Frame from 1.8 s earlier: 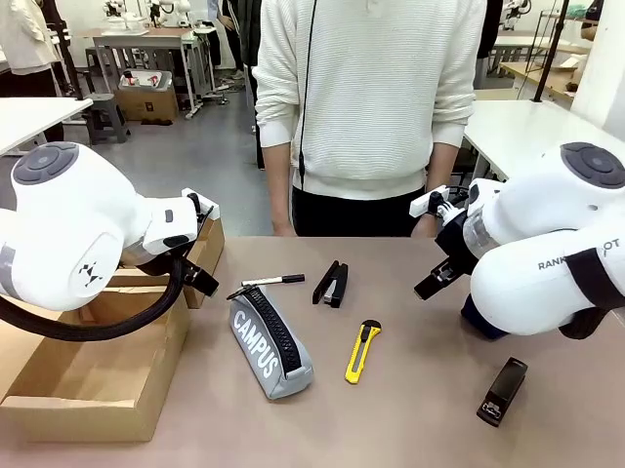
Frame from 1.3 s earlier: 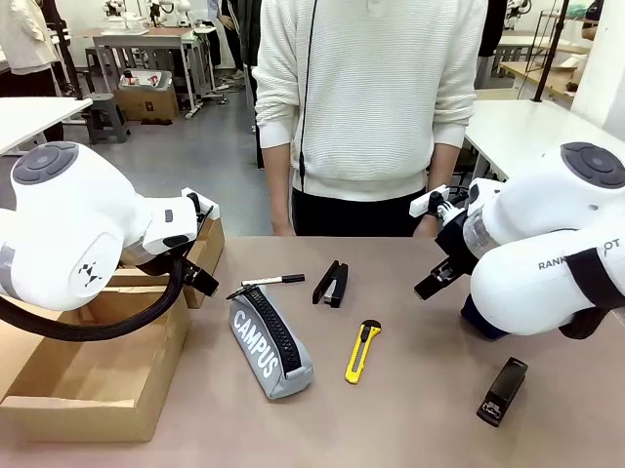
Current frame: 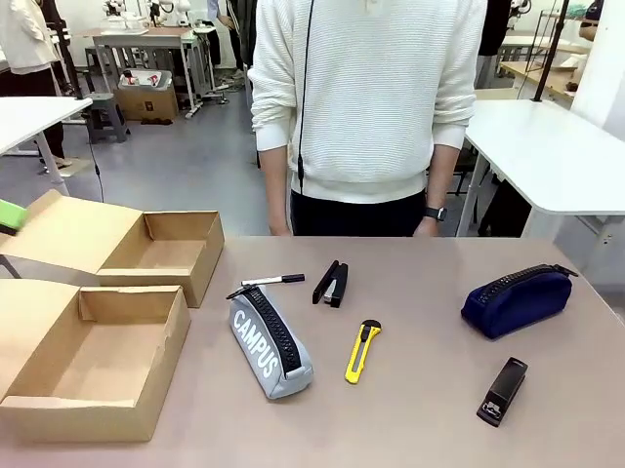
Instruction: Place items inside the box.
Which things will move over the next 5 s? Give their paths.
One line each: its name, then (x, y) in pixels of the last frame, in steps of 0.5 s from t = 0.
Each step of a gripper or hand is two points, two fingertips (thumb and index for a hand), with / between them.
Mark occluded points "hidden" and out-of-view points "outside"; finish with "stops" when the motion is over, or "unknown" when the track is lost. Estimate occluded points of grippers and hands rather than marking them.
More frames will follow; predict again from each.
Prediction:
gray CAMPUS pencil case: (270, 342) (270, 342) (270, 342) (270, 342) (272, 342) (277, 298) (214, 248) (148, 234) (146, 245) (146, 248) (147, 250)
hand on the left: (292, 246)/(285, 259) (292, 246)/(285, 259) (297, 243)/(290, 257) (309, 245)/(303, 263) (298, 281)/(295, 314) (283, 261)/(279, 286) (218, 224)/(202, 224) (157, 221)/(132, 209) (156, 232)/(133, 225) (154, 245)/(133, 245) (151, 262)/(130, 262)
robot's left gripper: (28, 226)/(26, 230) outside outside outside outside outside outside outside outside outside outside
robot's right gripper: outside outside outside outside outside/(604, 224) (608, 243)/(573, 236) (555, 244)/(543, 266) (537, 253)/(532, 277) (517, 255)/(529, 285) (501, 270)/(523, 302) (498, 275)/(519, 307)

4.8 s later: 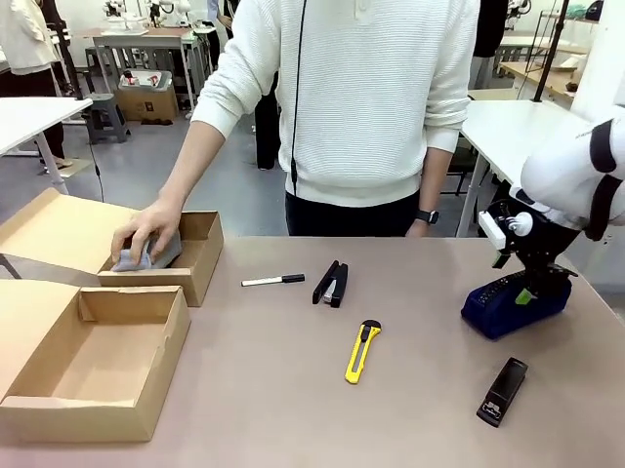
navy CAMPUS pencil case: (518, 301) (518, 301) (518, 302) (523, 301) (545, 287) (567, 278) (585, 282) (554, 300) (458, 322) (362, 343) (232, 318)
hand on the left: (152, 258)/(135, 262) (151, 267)/(126, 262) (166, 259)/(140, 257) (216, 217)/(192, 221) (251, 234)/(237, 244) (269, 244)/(261, 258) (267, 244)/(260, 258) (278, 243)/(270, 257) (285, 243)/(277, 257) (293, 243)/(285, 257) outside
hand on the right: (404, 243)/(410, 257) (404, 243)/(410, 257) (404, 242)/(409, 256) (399, 241)/(405, 256) (392, 239)/(398, 254) (389, 239)/(396, 253) (392, 239)/(397, 254) (392, 239)/(397, 254) outside outside (356, 306)/(364, 328)
robot's right gripper: (497, 269)/(518, 302) (504, 278)/(526, 310) (510, 295)/(516, 304) (514, 299)/(516, 302) (534, 280)/(535, 282) (558, 275)/(559, 278) (600, 283)/(601, 285) (596, 290)/(597, 293) (447, 288)/(446, 290) (349, 334)/(347, 336) (247, 327)/(244, 329)

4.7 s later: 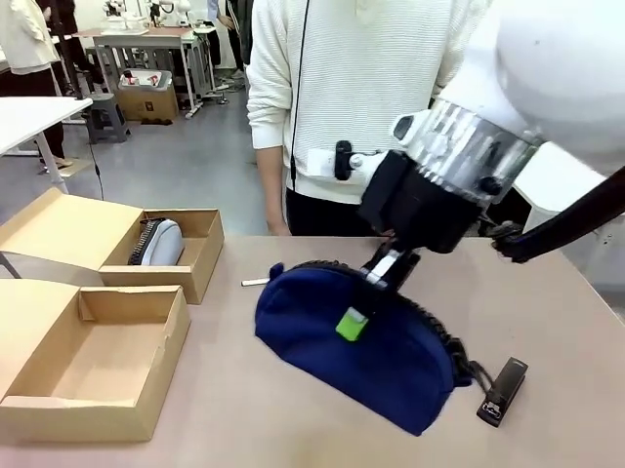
navy CAMPUS pencil case: (360, 339) (181, 309) (142, 302) (130, 307) (131, 319) (122, 327) (109, 329) (99, 343) (96, 355) (102, 359) (110, 361)
yellow utility knife: hidden (365, 350) (380, 325) (392, 247) hidden hidden hidden hidden hidden hidden hidden
hand on the right: outside (359, 309)/(368, 331) (373, 307)/(387, 326) (389, 246)/(399, 254) outside outside outside outside outside outside outside
robot's right gripper: (348, 332)/(346, 334) (177, 291)/(173, 292) (141, 295)/(137, 294) (133, 298)/(129, 297) (132, 302)/(128, 300) (150, 312)/(146, 310) (132, 305)/(128, 303) (124, 324)/(120, 323) (117, 330)/(113, 329) (123, 343)/(119, 342) (140, 347)/(101, 338)

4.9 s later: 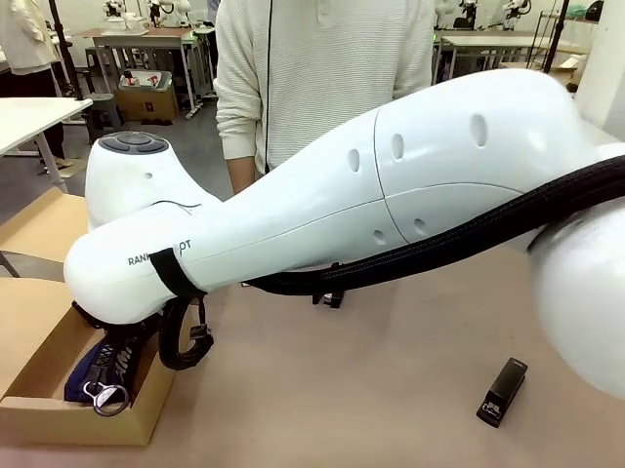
navy CAMPUS pencil case: (108, 362) (114, 360) (120, 359) stops
white pen with black cap: (273, 281) (273, 281) (273, 281) (273, 281) hidden (273, 276) (239, 229) (202, 228) (188, 250) (188, 257) (188, 257)
hand on the left: outside outside outside outside (288, 234)/(278, 245) (285, 272)/(284, 285) (245, 226)/(236, 237) (201, 227)/(187, 232) (190, 232)/(175, 237) (252, 232)/(239, 240) (279, 239)/(270, 250)
robot's right gripper: (130, 347)/(112, 342) (135, 347)/(102, 339) (140, 342)/(87, 328) (189, 313)/(125, 297) (288, 328)/(229, 314) (304, 294)/(254, 265) (516, 285)/(492, 221) outside outside outside outside

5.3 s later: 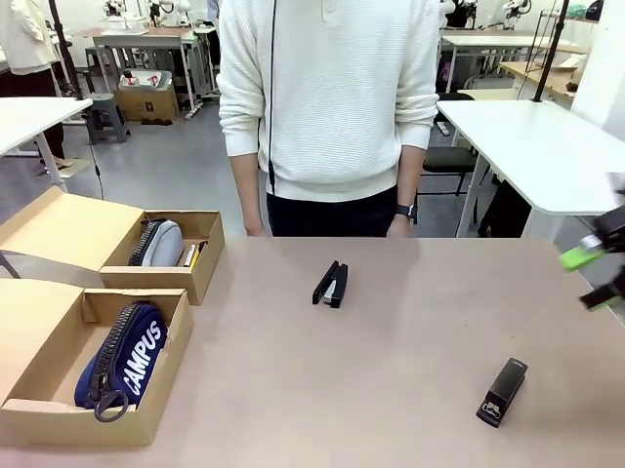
black and silver stapler: (331, 285) (331, 285) (331, 285) (331, 284) (330, 284) (311, 279) (264, 268) (218, 257) (191, 251) stops
black stapler: (502, 392) (502, 392) (502, 392) (502, 392) (502, 392) (504, 395) (509, 402) (514, 410) (514, 409) (509, 395) (474, 343)
hand on the left: (268, 244)/(261, 257) (270, 243)/(263, 257) (273, 243)/(266, 257) (277, 242)/(269, 257) (281, 242)/(273, 257) (273, 243)/(262, 257) (246, 245)/(229, 257) (220, 246)/(196, 258) (218, 239)/(195, 249) (254, 218)/(242, 224) (271, 236)/(263, 246)
hand on the right: (386, 239)/(393, 254) (387, 239)/(394, 254) (388, 240)/(394, 254) (364, 253)/(376, 272) (340, 265)/(358, 289) (334, 268)/(354, 292) (355, 257)/(371, 275) (376, 245)/(388, 257) (390, 239)/(399, 249) (392, 241)/(400, 254) (389, 241)/(396, 256)
robot's right gripper: (581, 306)/(558, 268) (548, 306)/(530, 324) (532, 290)/(521, 313) (524, 346)/(573, 385) (494, 326)/(534, 365) (495, 360)/(541, 396) (493, 379)/(541, 414) (514, 406)/(520, 411) (520, 415)/(526, 420) (516, 411)/(533, 422) (466, 331)/(468, 341)

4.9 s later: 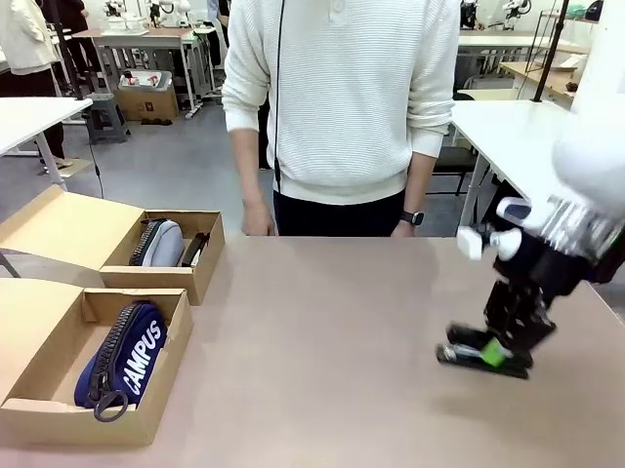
black stapler: (484, 353) (431, 303) (392, 294) (227, 298) (152, 313) (141, 325) (137, 334) (126, 336) (121, 339) hidden hidden
cardboard box with hinged lid: (128, 247) (128, 247) (128, 247) (128, 247) (128, 247) (139, 239) (152, 234) (158, 247) (161, 255) stops
hand on the left: (273, 235)/(265, 244) (264, 241)/(256, 254) (266, 243)/(259, 256) outside outside outside (140, 152)/(141, 169) outside outside outside outside
robot's right gripper: (478, 350)/(483, 361) (416, 294)/(406, 298) (415, 297)/(404, 300) (227, 296)/(206, 290) (141, 322)/(116, 316) (141, 332)/(117, 327) (153, 335)/(132, 329) (134, 338)/(114, 332) (136, 335)/(117, 328) (147, 338)/(110, 325) (155, 337)/(98, 316)

